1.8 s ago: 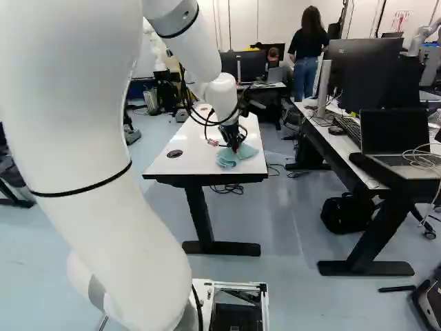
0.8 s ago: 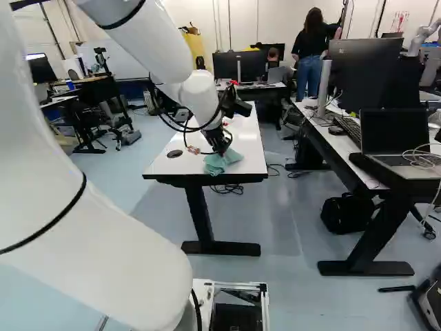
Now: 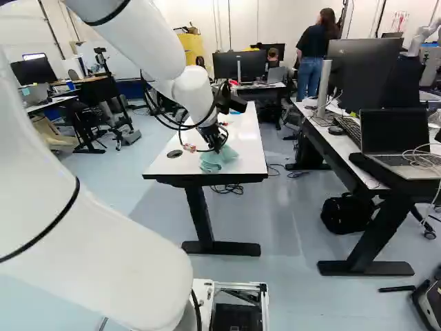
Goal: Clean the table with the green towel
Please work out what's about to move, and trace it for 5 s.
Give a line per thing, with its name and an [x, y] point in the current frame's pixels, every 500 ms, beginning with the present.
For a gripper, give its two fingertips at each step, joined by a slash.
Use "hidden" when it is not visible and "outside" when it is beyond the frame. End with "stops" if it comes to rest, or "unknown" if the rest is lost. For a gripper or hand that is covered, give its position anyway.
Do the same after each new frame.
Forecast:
green towel: [218, 159] [208, 148] [198, 146] [188, 146] [177, 145] [170, 145] [172, 155] [173, 160] stops
robot's right gripper: [220, 153]/[221, 154] [210, 142]/[212, 143] [200, 141]/[202, 142] [189, 140]/[191, 141] [179, 140]/[181, 140] [172, 139]/[174, 140] [169, 139]/[177, 141] [159, 134]/[186, 141] [159, 134]/[186, 141] [167, 134]/[195, 142] [178, 134]/[205, 143]

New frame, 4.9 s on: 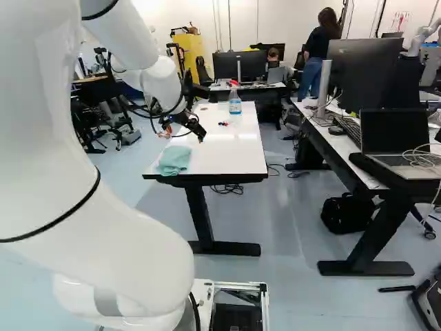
robot's right gripper: [176, 134]/[203, 143] [187, 133]/[213, 144] [190, 134]/[216, 144] [192, 136]/[219, 146] [195, 140]/[222, 148] [197, 145]/[225, 151] [197, 150]/[225, 154] [194, 154]/[223, 156] [190, 157]/[220, 158] stops

